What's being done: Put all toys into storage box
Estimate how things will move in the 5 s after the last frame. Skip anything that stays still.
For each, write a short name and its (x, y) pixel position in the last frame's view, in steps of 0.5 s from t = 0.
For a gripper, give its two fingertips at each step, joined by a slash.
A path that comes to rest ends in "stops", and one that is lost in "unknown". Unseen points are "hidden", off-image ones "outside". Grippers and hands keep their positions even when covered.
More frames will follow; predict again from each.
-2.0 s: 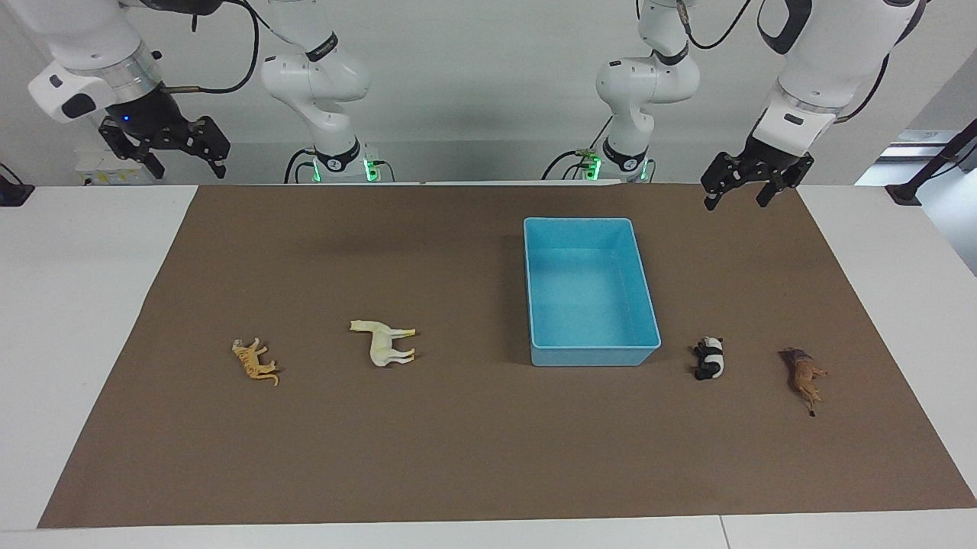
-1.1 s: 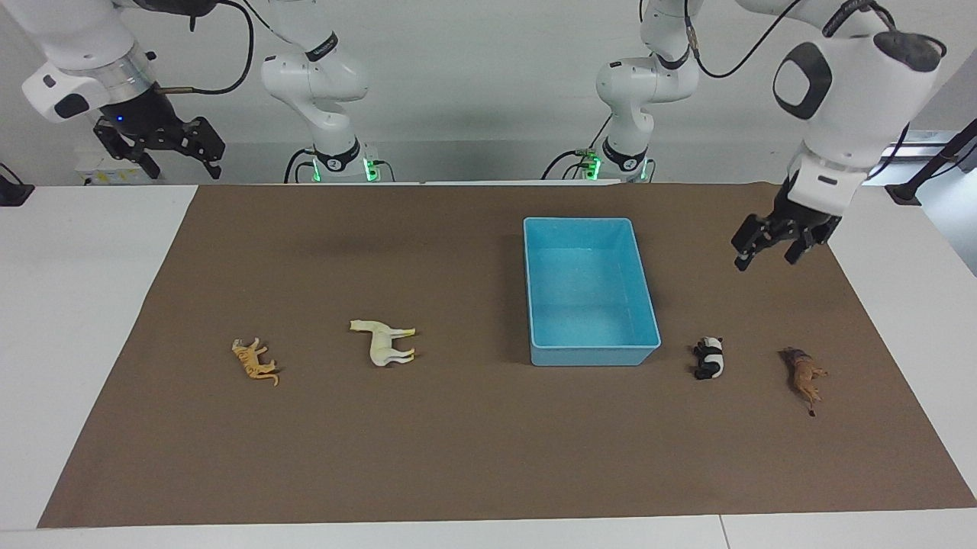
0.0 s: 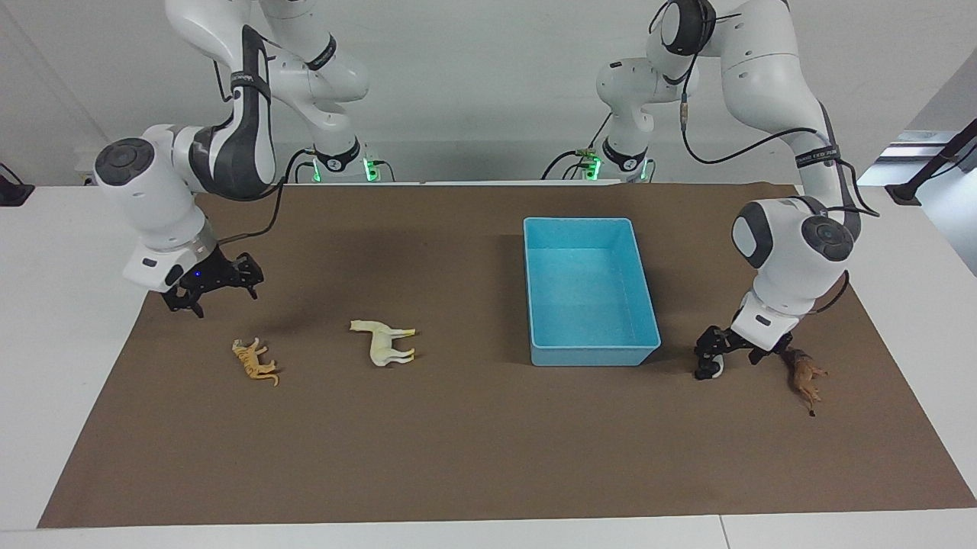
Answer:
orange toy tiger: (255, 361) (255, 361) (255, 361) (253, 363) (250, 364) (236, 353) (304, 301) (460, 240) (572, 250) (570, 289) (568, 290)
black and white toy panda: (708, 358) (712, 359) (716, 360) (713, 323) (648, 285) (608, 300) (614, 320) stops
robot's left gripper: (709, 363)/(753, 362) (691, 364)/(733, 365) (711, 370)/(735, 370) (735, 331)/(762, 331) (612, 290)/(637, 286) (598, 288)/(642, 280) (788, 304)/(835, 299) (809, 347)/(855, 350) (777, 359)/(822, 364) stops
robot's right gripper: (203, 314)/(253, 298) (215, 353)/(260, 330) (224, 367)/(266, 343) (229, 367)/(269, 344) (235, 365)/(262, 351) (222, 358)/(251, 343) (232, 290)/(266, 279) (463, 225)/(496, 221) (567, 249)/(595, 245) (547, 246)/(592, 246) (438, 279)/(487, 282)

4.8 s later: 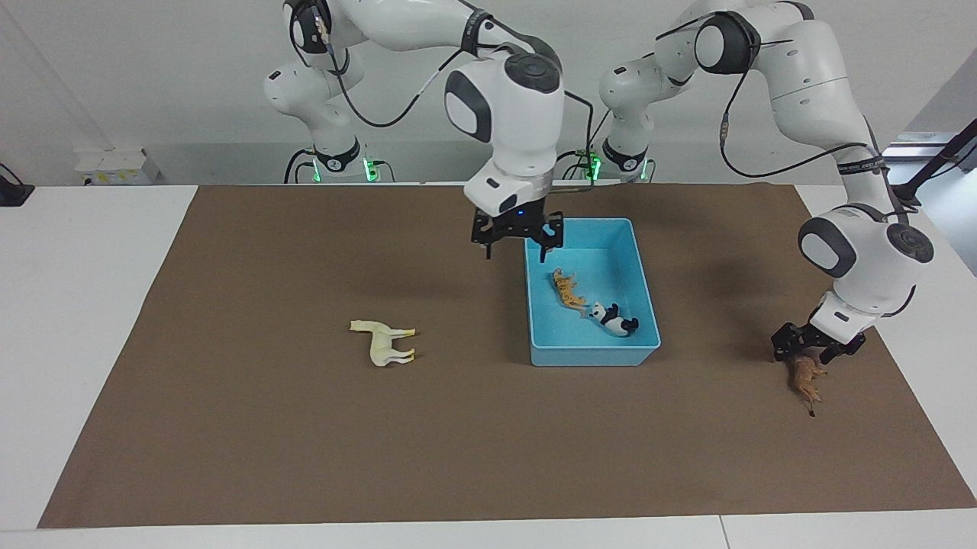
cream toy llama: (385, 342) (385, 342) (385, 342) (385, 342) (385, 343) (385, 345) (382, 345) (505, 252) (563, 270) (599, 295) (566, 313)
brown toy lion: (804, 375) (797, 374) (808, 377) (763, 344) (681, 337) (602, 333) (594, 331) stops
robot's left gripper: (782, 359)/(824, 361) (787, 367)/(807, 367) (796, 370)/(816, 368) (746, 332)/(767, 328) (642, 308)/(662, 303) (625, 302)/(663, 291) (745, 317)/(785, 308) (759, 273)/(804, 265) (742, 218)/(787, 211) (741, 218)/(785, 211) (749, 209)/(793, 202)
robot's right gripper: (491, 257)/(540, 260) (385, 317)/(431, 319) (345, 333)/(389, 336) (349, 339)/(393, 342) (351, 344)/(394, 343) (361, 355)/(397, 354) (366, 345)/(386, 345) (485, 260)/(507, 258) (589, 277)/(609, 273) (563, 253)/(609, 255) (422, 253)/(475, 256)

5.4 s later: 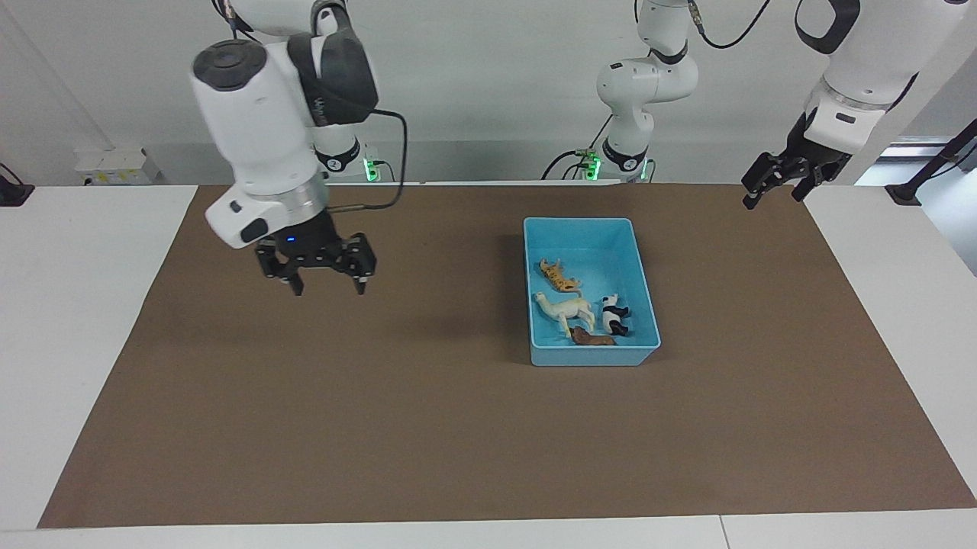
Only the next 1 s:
robot's right gripper: (260, 295)/(318, 293) (173, 250)/(230, 247) (165, 202)/(223, 200)

